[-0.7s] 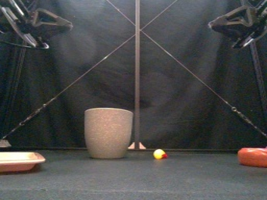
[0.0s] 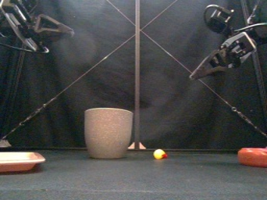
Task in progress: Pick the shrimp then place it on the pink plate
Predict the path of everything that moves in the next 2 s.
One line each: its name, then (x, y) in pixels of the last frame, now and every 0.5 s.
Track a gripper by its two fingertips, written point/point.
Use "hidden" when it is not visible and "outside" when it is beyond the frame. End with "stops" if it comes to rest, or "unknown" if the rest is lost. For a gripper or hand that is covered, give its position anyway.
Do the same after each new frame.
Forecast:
left gripper: (73, 32)/(73, 34) (75, 34)/(74, 37) (75, 35)/(74, 38) (74, 37)/(74, 39) (74, 38)/(73, 40)
right gripper: (190, 77)/(192, 79) (178, 95)/(181, 98) (169, 114)/(176, 118) (160, 134)/(170, 138) (155, 145)/(166, 150)

